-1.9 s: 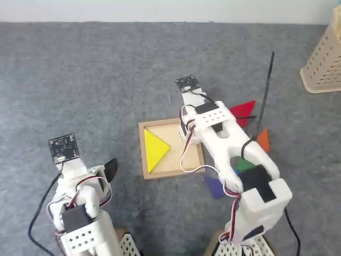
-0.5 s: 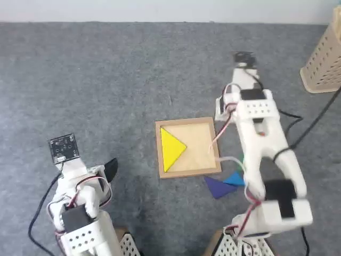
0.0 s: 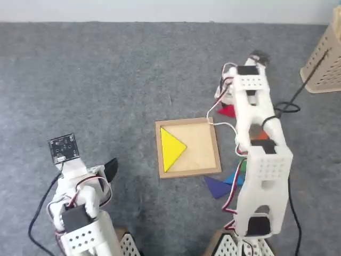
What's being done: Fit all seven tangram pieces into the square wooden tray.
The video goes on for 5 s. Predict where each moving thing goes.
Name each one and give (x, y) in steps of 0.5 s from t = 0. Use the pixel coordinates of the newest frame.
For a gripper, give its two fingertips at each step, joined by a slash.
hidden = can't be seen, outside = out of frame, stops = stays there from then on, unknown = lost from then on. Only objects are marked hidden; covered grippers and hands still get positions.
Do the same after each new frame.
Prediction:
large red triangle: (239, 113) (241, 109) (242, 109) (244, 112) (246, 114) (247, 114) (247, 114) (248, 116) (249, 124) (220, 131) (194, 141)
orange parallelogram: (263, 145) (263, 145) (263, 145) hidden hidden hidden hidden hidden (270, 149) stops
right gripper: (231, 103)/(247, 109) (234, 94)/(254, 105) (231, 106)/(253, 117) (234, 111)/(255, 117) (237, 115)/(258, 116) (237, 117)/(258, 116) (238, 116)/(258, 115) (237, 125)/(258, 115) (237, 132)/(259, 121) (211, 137)/(229, 125) (191, 148)/(201, 132)

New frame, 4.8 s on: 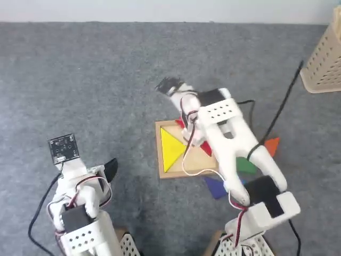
large red triangle: (197, 134) (190, 150) (188, 159) (190, 162) stops
right gripper: (192, 140)/(206, 127) (190, 160)/(193, 140) (191, 170)/(189, 145) (192, 166)/(193, 143) (203, 158)/(210, 141) (229, 157)/(242, 147) (250, 157)/(267, 152) (245, 163)/(261, 156) (237, 172)/(252, 164) (228, 149)/(242, 143) (224, 146)/(239, 141)

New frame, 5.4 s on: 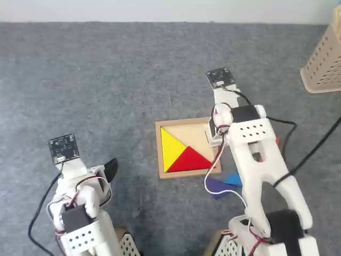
right gripper: (222, 143)/(235, 140) (240, 142)/(254, 140) (237, 155)/(256, 152) (240, 157)/(258, 154) (239, 164)/(256, 158) (238, 172)/(254, 163) (242, 170)/(258, 162) (250, 162)/(266, 158) (258, 154)/(275, 154) (264, 142)/(281, 142) (267, 148)/(283, 143)

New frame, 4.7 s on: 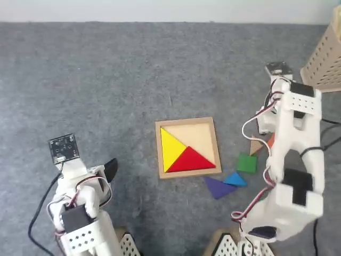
orange parallelogram: (275, 145) (277, 150) (277, 150) (246, 121) (224, 127) (201, 133) (187, 135) (186, 133) hidden hidden hidden
right gripper: (266, 136)/(283, 136) (268, 155)/(283, 148) (268, 152)/(283, 148) (240, 122)/(253, 116) (218, 130)/(230, 122) (197, 138)/(207, 127) (184, 141)/(193, 130) (183, 139)/(193, 127) (184, 140)/(194, 129) (186, 141)/(196, 131) (187, 140)/(196, 131)

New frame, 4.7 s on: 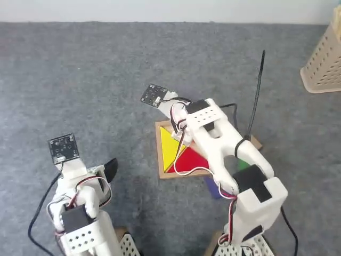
right gripper: (186, 142)/(196, 131) (188, 139)/(196, 131) (189, 137)/(197, 131) (185, 138)/(190, 134) (194, 129)/(200, 126) (186, 136)/(191, 133) (190, 139)/(196, 135) (189, 141)/(195, 137) (186, 141)/(191, 137) (189, 142)/(194, 138) (198, 143)/(203, 140)

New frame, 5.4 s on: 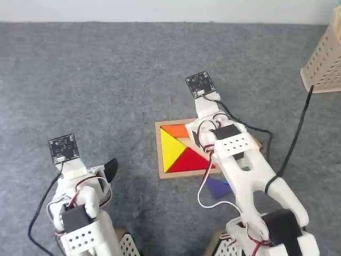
right gripper: (205, 144)/(210, 141) (205, 144)/(210, 141) (205, 144)/(210, 141) (205, 144)/(210, 141) (205, 144)/(210, 141) (205, 144)/(210, 141) (205, 144)/(210, 141) (205, 144)/(210, 141) (205, 144)/(210, 141) (214, 145)/(220, 143) (221, 148)/(227, 146)

